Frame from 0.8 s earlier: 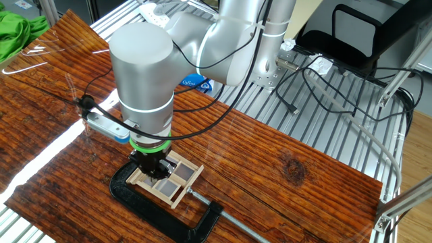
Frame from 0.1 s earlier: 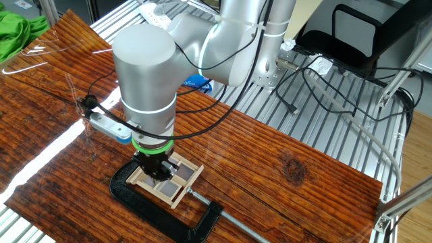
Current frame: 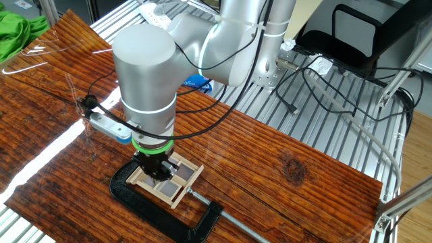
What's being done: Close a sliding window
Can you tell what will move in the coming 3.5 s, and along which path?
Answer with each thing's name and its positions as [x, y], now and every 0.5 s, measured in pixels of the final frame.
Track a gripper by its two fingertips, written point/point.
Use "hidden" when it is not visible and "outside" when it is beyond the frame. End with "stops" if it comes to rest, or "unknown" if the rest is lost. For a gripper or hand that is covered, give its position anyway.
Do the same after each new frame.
black robot gripper: [153, 182]/[156, 183] [157, 182]/[159, 183] [156, 181]/[159, 182] [155, 179]/[158, 180] [153, 177]/[156, 178] [148, 172]/[151, 173] [143, 167]/[145, 169] [140, 165]/[143, 167]

